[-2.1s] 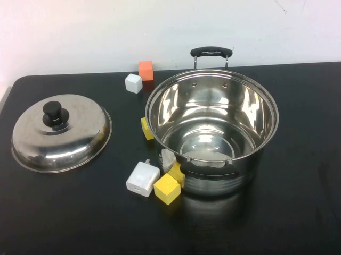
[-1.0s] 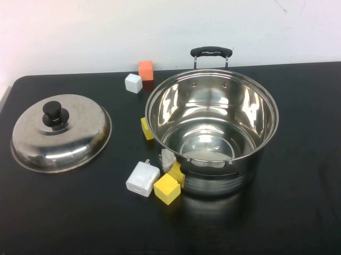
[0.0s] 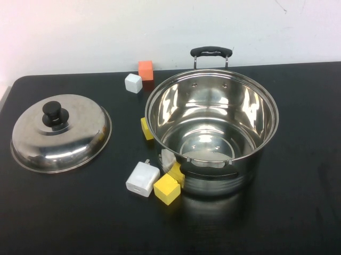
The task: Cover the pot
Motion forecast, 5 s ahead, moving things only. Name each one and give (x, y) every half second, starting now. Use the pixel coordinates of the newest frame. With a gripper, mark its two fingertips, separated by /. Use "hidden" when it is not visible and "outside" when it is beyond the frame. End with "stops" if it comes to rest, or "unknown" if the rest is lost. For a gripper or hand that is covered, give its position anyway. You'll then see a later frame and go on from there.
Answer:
steel lid with black knob: (61, 133) (61, 133) (61, 133) (61, 133) (60, 133) (53, 123) (58, 77) (153, 67) (213, 103) stops
robot's left gripper: outside outside (10, 53)/(39, 55) (48, 95)/(74, 94) (52, 106)/(74, 104) (47, 102)/(64, 101) (27, 32)/(48, 30) (165, 24)/(187, 26) (216, 68)/(236, 72) (220, 75)/(240, 81) (220, 76)/(239, 83)

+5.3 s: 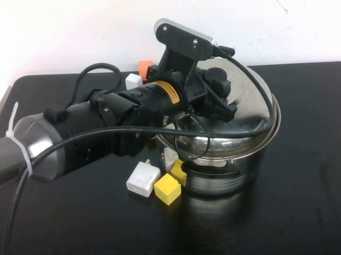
robot's left gripper: (220, 78)/(239, 86) (221, 77)/(240, 85) (223, 78)/(242, 85) (224, 77)/(243, 84) (211, 10)/(232, 19) outside (81, 86)/(81, 86) outside outside outside outside

